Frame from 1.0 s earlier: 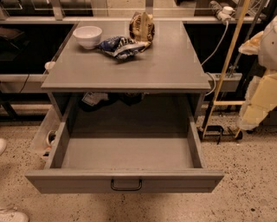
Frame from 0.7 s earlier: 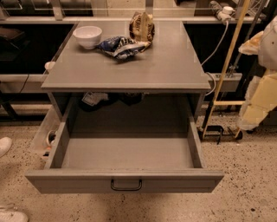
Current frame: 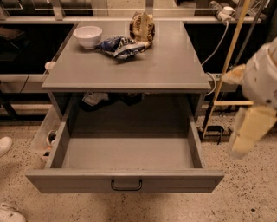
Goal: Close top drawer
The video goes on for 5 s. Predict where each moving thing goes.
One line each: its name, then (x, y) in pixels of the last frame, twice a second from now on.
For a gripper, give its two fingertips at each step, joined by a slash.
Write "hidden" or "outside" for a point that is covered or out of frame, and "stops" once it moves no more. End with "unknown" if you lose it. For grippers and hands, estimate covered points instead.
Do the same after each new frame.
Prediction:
gray drawer with black handle: (126, 143) (126, 143) (126, 143) (126, 143) (126, 143) (126, 143) (126, 143) (126, 141) (126, 137) (126, 135) (126, 133)
robot gripper with yellow fingers: (222, 78)/(236, 155) (217, 114)/(238, 194) (215, 126)/(239, 207) (212, 140)/(235, 217) (199, 169)/(219, 220) outside outside (211, 185)/(219, 220) (212, 173)/(217, 220) (202, 172)/(209, 220) (186, 166)/(193, 214)

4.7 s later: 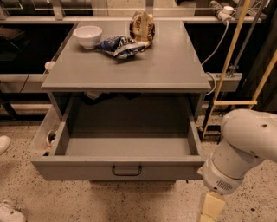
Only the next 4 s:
gray drawer with black handle: (126, 134) (126, 132) (127, 123) (128, 113) (128, 106) stops
robot gripper with yellow fingers: (198, 172)/(206, 220) (180, 163)/(186, 210) (173, 147)/(177, 187) (172, 129)/(173, 161) (173, 118)/(172, 147) (172, 120)/(172, 150) (175, 133)/(169, 168) (179, 151)/(165, 194) (183, 169)/(161, 220)

